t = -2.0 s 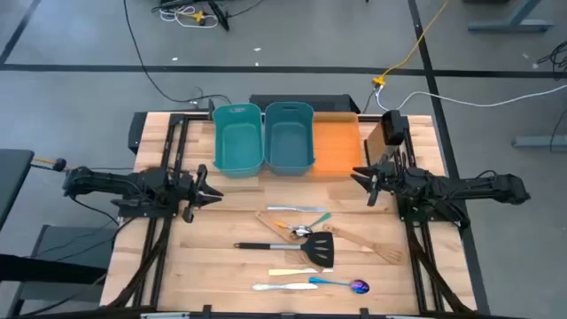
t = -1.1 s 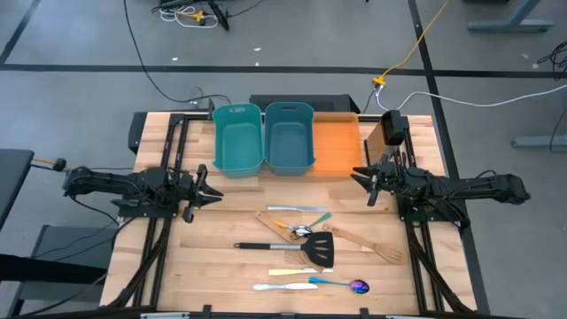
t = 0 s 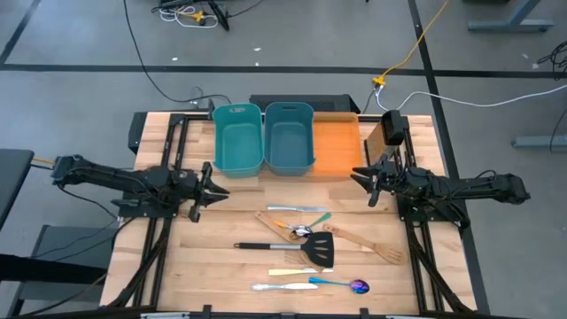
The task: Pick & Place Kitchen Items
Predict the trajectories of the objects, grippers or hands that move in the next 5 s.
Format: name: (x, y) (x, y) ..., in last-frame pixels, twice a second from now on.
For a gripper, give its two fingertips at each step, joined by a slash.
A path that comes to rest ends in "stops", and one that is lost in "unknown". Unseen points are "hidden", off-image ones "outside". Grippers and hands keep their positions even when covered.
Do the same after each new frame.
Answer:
black slotted spatula: (289, 247) (289, 247) (289, 247) (289, 247) (289, 247) (289, 247) (289, 247) (289, 245) (290, 237) (300, 212) (292, 156)
robot's left gripper: (231, 194)/(231, 197) (251, 227)/(250, 230) (259, 243)/(258, 247) (263, 246)/(262, 252) (264, 241)/(263, 251) (263, 240)/(263, 251) (262, 241)/(262, 251) (262, 241)/(262, 246) (263, 239)/(263, 244) (265, 215)/(266, 220) (257, 171)/(260, 176)

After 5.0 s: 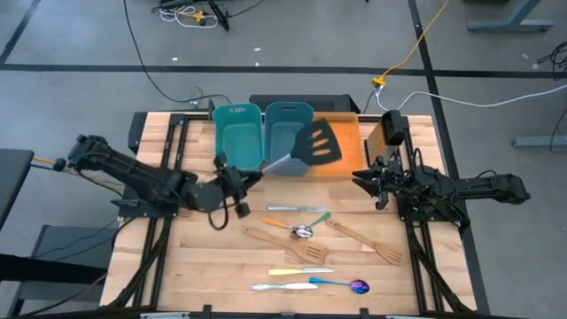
black slotted spatula: (292, 156) (296, 119) (288, 116) (295, 118) (314, 120) (290, 121) (292, 121) (294, 121) (296, 121) (298, 121) (318, 113)
robot's left gripper: (257, 171)/(260, 176) (272, 143)/(274, 148) (269, 142)/(270, 146) (290, 146)/(290, 150) (301, 147)/(301, 151) (301, 148)/(301, 152) (301, 148)/(301, 153) (302, 149)/(301, 153) (302, 150)/(302, 154) (302, 149)/(301, 158) (299, 161)/(296, 168)
robot's right gripper: (352, 180)/(351, 175) (354, 182)/(353, 176) (351, 173)/(351, 166) (329, 156)/(331, 149) (312, 141)/(314, 134) (297, 144)/(300, 135) (297, 147)/(300, 135) (282, 145)/(286, 133) (282, 141)/(283, 138) (284, 140)/(286, 137) (312, 127)/(314, 124)

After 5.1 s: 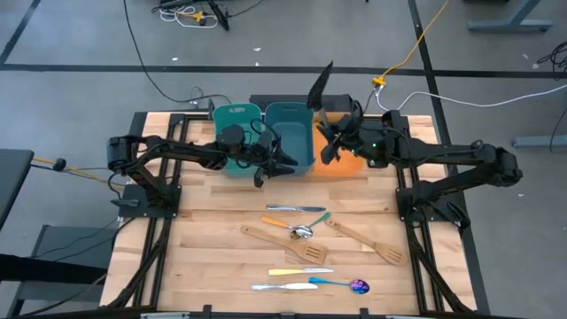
black slotted spatula: (323, 112) (335, 107) (340, 108) (340, 114) (339, 119) (334, 123) stops
robot's left gripper: (298, 164)/(295, 171) (285, 167)/(284, 173) (260, 169)/(261, 176) (256, 178)/(257, 185) (256, 177)/(257, 184) (256, 177)/(257, 184) (256, 177)/(257, 184) (256, 177)/(257, 184) (255, 177)/(257, 184) (258, 185)/(260, 191) (265, 195)/(266, 201)
robot's right gripper: (318, 125)/(320, 122) (328, 119)/(331, 118) (338, 117)/(341, 116) (336, 125)/(339, 124) (335, 131)/(337, 130) (333, 134)/(342, 130) (331, 131)/(338, 128) (323, 151)/(327, 147) (321, 179)/(323, 173) (318, 192)/(319, 185) (319, 195)/(319, 188)

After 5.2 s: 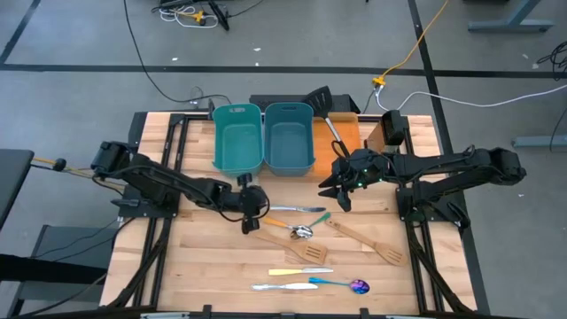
robot's left gripper: (265, 199)/(266, 205) (265, 205)/(266, 211) (259, 204)/(260, 210) (263, 203)/(264, 209) (271, 202)/(272, 208) (272, 202)/(272, 208) (273, 203)/(273, 209) (272, 201)/(272, 210) (272, 201)/(272, 210) (275, 201)/(276, 211) (278, 201)/(279, 210)

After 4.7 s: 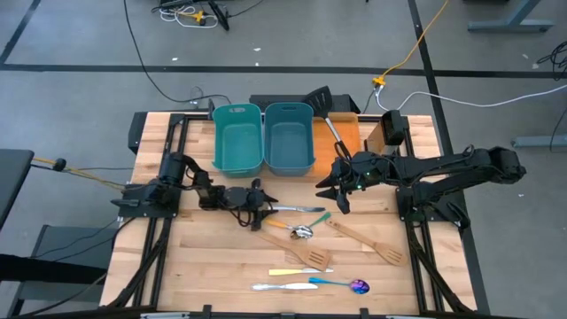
robot's right gripper: (316, 195)/(316, 188) (316, 195)/(316, 188) (316, 195)/(316, 188) (316, 195)/(316, 188) (316, 195)/(316, 188) (319, 201)/(319, 193) (313, 207)/(315, 200) (309, 208)/(311, 197) stops

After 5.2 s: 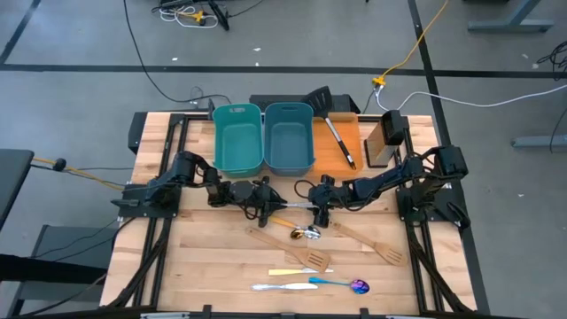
silver table knife: (297, 205) (297, 206) (297, 206) (297, 206) (297, 206) (297, 207) (296, 205) (295, 203) (294, 193) (300, 169) (307, 141)
robot's left gripper: (284, 208)/(283, 211) (284, 209)/(284, 212) (284, 210)/(284, 213) (284, 210)/(284, 213) (285, 210)/(284, 213) (286, 211)/(285, 214) (287, 210)/(287, 211) (286, 206)/(286, 207) (283, 196)/(283, 197) (273, 188)/(273, 189) (271, 191)/(271, 192)
robot's right gripper: (309, 210)/(311, 198) (309, 209)/(311, 199) (310, 208)/(311, 203) (309, 208)/(310, 203) (308, 208)/(309, 204) (307, 209)/(307, 205) (305, 203)/(305, 203) (305, 200)/(305, 200) (310, 193)/(310, 193) (314, 172)/(314, 172) (318, 147)/(318, 147)

